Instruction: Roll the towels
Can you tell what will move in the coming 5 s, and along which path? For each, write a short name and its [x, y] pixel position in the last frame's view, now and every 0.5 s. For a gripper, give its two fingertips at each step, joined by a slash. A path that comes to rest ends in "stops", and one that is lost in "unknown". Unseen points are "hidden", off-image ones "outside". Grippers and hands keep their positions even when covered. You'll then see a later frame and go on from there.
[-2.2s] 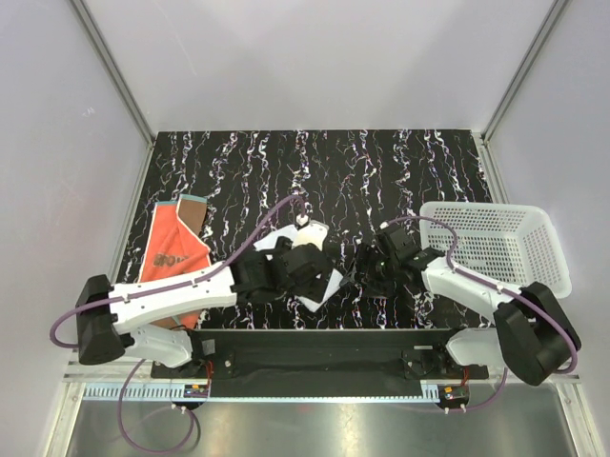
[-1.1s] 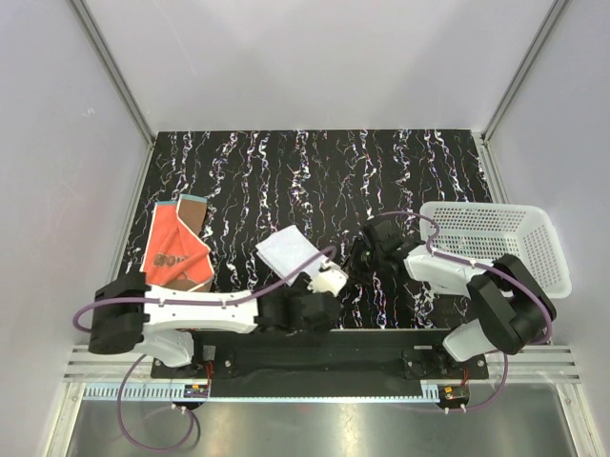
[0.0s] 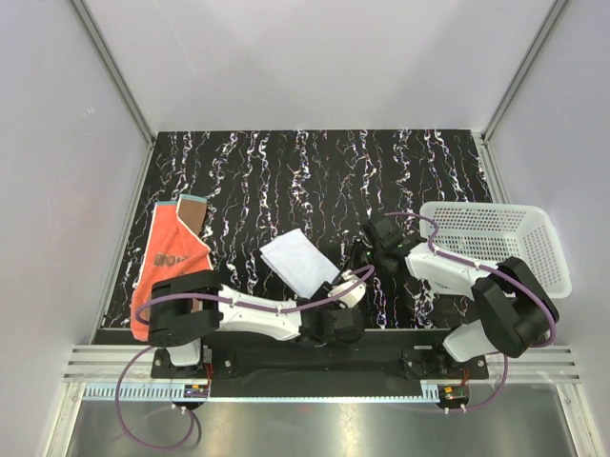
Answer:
robot's left gripper: [318, 301]/[331, 312] [317, 299]/[327, 307] [320, 303]/[321, 303] [324, 304]/[325, 304] [329, 297]/[329, 297] [330, 296]/[331, 296] [326, 296]/[334, 296] [300, 282]/[321, 291] [321, 292]/[325, 294] [303, 289]/[308, 292] [303, 291]/[311, 297]
robot's right gripper: [334, 284]/[335, 285] [331, 285]/[331, 286] [336, 287]/[337, 288] [337, 249]/[355, 257] [357, 263]/[358, 264] [335, 274]/[335, 274] [327, 279]/[327, 279] [323, 277]/[323, 277] stops

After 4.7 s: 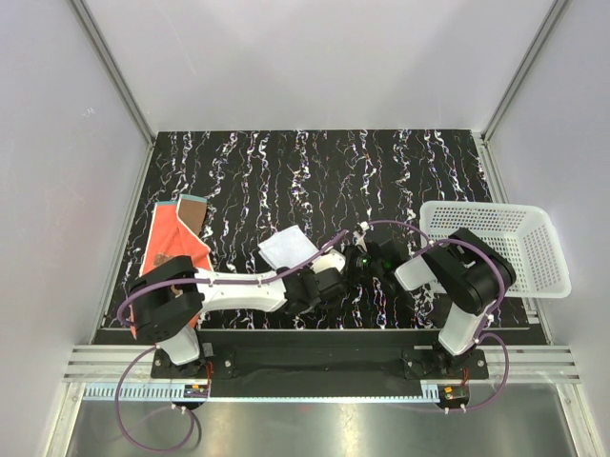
white towel: [302, 265] [302, 264] [300, 265] [303, 264] [304, 264] [308, 268] [313, 275] [312, 276] stops
robot's left gripper: [301, 290]/[308, 294] [301, 286]/[320, 301] [311, 290]/[314, 292] [313, 293]/[313, 293] [315, 294]/[315, 294] [318, 300]/[318, 300] [322, 308]/[322, 309] [323, 305]/[323, 305] [326, 301]/[326, 301] [326, 299]/[326, 299] [309, 299]/[326, 296]
robot's right gripper: [320, 277]/[320, 277] [320, 277]/[320, 277] [320, 276]/[320, 276] [324, 274]/[324, 274] [329, 268]/[330, 269] [340, 257]/[341, 257] [365, 224]/[368, 226] [359, 262]/[367, 265] [333, 283]/[352, 288] [331, 283]/[344, 286] [335, 279]/[338, 279]

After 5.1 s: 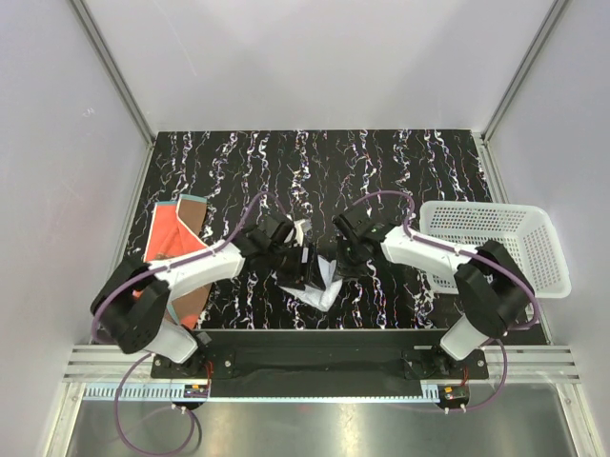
white towel: [310, 279] [310, 279] [310, 279] [310, 280] [309, 280] [307, 281] [307, 282] [303, 281] [301, 280] stops
robot's left gripper: [306, 288]/[325, 288] [317, 281]/[339, 291] [323, 291]/[341, 302] [329, 304]/[340, 311] [334, 308]/[336, 309] [327, 311]/[329, 312] [325, 306]/[328, 307] [319, 302]/[321, 303] [316, 294]/[317, 293] [313, 293]/[315, 292] [310, 291]/[311, 290]
robot's right gripper: [335, 279]/[338, 280] [337, 283]/[339, 284] [339, 284]/[342, 285] [338, 284]/[341, 284] [336, 284]/[339, 284] [331, 275]/[348, 277] [347, 250]/[367, 254] [338, 265]/[357, 272] [319, 277]/[334, 285] [310, 277]/[321, 284] [310, 277]/[319, 283]

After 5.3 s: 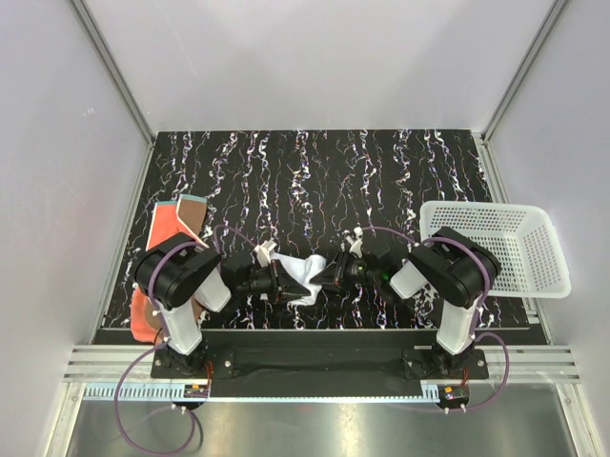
white towel: [295, 279] [296, 279] [297, 279] [297, 279] [297, 280] [297, 283] [300, 287] [300, 289] stops
robot's left gripper: [309, 292]/[310, 291] [302, 282]/[315, 279] [304, 288]/[324, 298] [314, 286]/[330, 295] [316, 298]/[326, 304] [316, 303]/[316, 303] [315, 311]/[315, 311] [306, 302]/[306, 302] [303, 306]/[304, 306] stops
robot's right gripper: [312, 281]/[313, 282] [317, 277]/[319, 278] [321, 282]/[323, 283] [322, 286]/[325, 286] [321, 286]/[324, 287] [317, 287]/[336, 292] [354, 240]/[380, 253] [350, 252]/[373, 264] [326, 288]/[345, 298] [305, 291]/[320, 299] [305, 293]/[307, 294]

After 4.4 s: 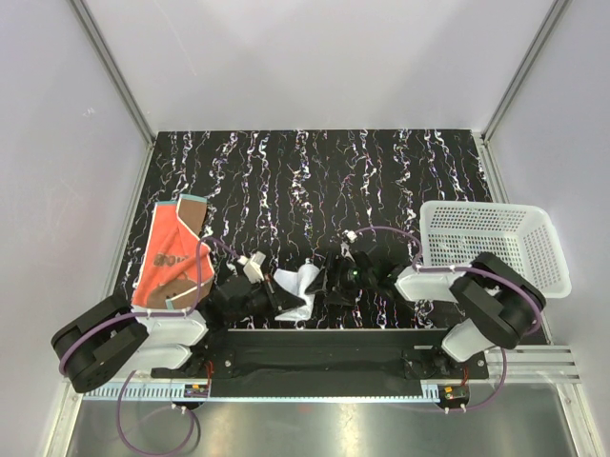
white towel: [295, 292] [297, 291] [300, 289] hidden hidden [327, 289] [330, 291] [325, 290] stops
robot's left gripper: [304, 301]/[304, 301] [301, 302]/[302, 302] [301, 295]/[319, 295] [324, 302]/[346, 314] [323, 300]/[346, 313] [331, 303]/[342, 308] [336, 308]/[336, 308] [322, 308]/[322, 308] [322, 308]/[322, 308] [328, 308]/[329, 308] [317, 299]/[336, 301]
robot's right gripper: [307, 291]/[324, 300] [304, 293]/[307, 294] [327, 289]/[330, 290] [346, 293]/[349, 294] [345, 293]/[349, 294] [345, 293]/[348, 294] [336, 287]/[353, 293] [337, 264]/[356, 273] [331, 284]/[347, 293] [333, 285]/[334, 286] [344, 285]/[345, 286]

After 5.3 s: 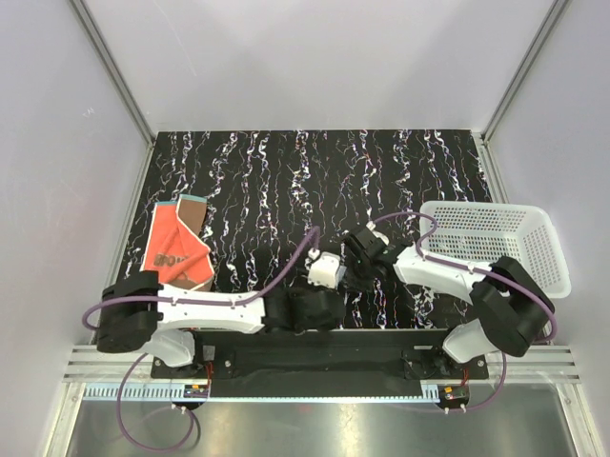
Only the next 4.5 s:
white towel: [326, 288] [326, 289] [324, 289] [322, 289] [317, 288] [311, 287] [309, 287] [307, 286] [339, 234] [418, 232]
robot's left gripper: [316, 295]/[340, 303] [321, 299]/[344, 312] [329, 305]/[332, 307] [320, 307]/[324, 309] [311, 303]/[315, 304] [303, 304]/[306, 303] [306, 301]/[309, 300] [310, 301]/[313, 300] [308, 301]/[323, 300] [278, 285]/[302, 288]
robot's right gripper: [342, 287]/[344, 287] [342, 288]/[343, 288] [337, 287]/[347, 291] [346, 255]/[369, 267] [348, 267]/[367, 280] [315, 279]/[333, 288] [304, 280]/[319, 287] [305, 283]/[308, 285] [334, 235]/[338, 237] [441, 219]/[447, 223]

